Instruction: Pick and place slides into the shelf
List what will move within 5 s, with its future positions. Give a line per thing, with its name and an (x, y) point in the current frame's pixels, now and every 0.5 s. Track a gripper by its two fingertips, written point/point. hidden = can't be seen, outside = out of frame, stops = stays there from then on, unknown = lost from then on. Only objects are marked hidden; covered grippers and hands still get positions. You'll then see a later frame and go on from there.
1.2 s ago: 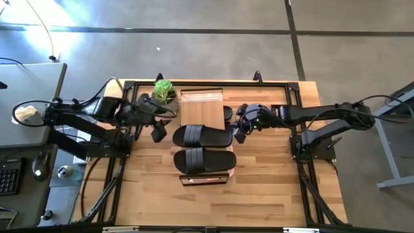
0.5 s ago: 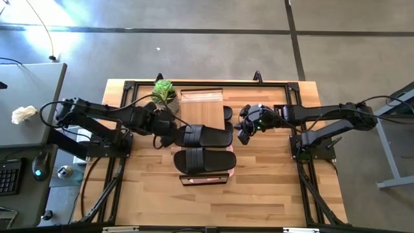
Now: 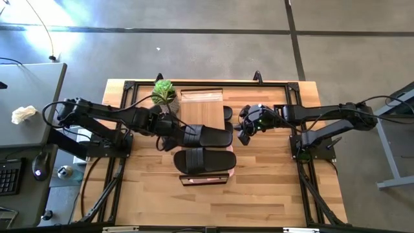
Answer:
robot's left gripper: (169, 124)/(172, 132) (170, 126)/(173, 134) (170, 124)/(173, 132) (170, 124)/(173, 132) (170, 125)/(174, 133) (171, 128)/(174, 136) (168, 123)/(172, 131) (161, 95)/(162, 105) (144, 100)/(144, 104) (124, 101)/(124, 101) (108, 100)/(108, 100)
robot's right gripper: (235, 128)/(235, 128) (235, 129)/(235, 129) (234, 133)/(234, 133) (232, 129)/(232, 129) (230, 130)/(230, 130) (230, 131)/(230, 131) (238, 124)/(238, 124) (258, 100)/(258, 100) (278, 98)/(278, 98) (295, 98)/(295, 98) (310, 96)/(310, 96)

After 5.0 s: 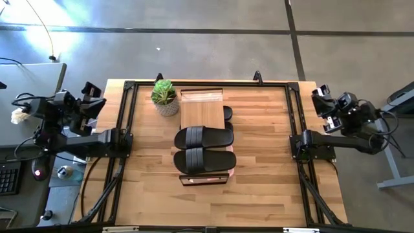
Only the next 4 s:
robot's left gripper: (108, 100)/(108, 100) (108, 101)/(108, 101) (141, 113)/(141, 113) (154, 119)/(154, 119) (160, 124)/(160, 124) (163, 127)/(163, 127) stops
robot's right gripper: (310, 96)/(310, 96) (314, 95)/(314, 95) (288, 106)/(288, 106) (277, 110)/(277, 110) (268, 117)/(268, 117) (261, 123)/(261, 123) stops

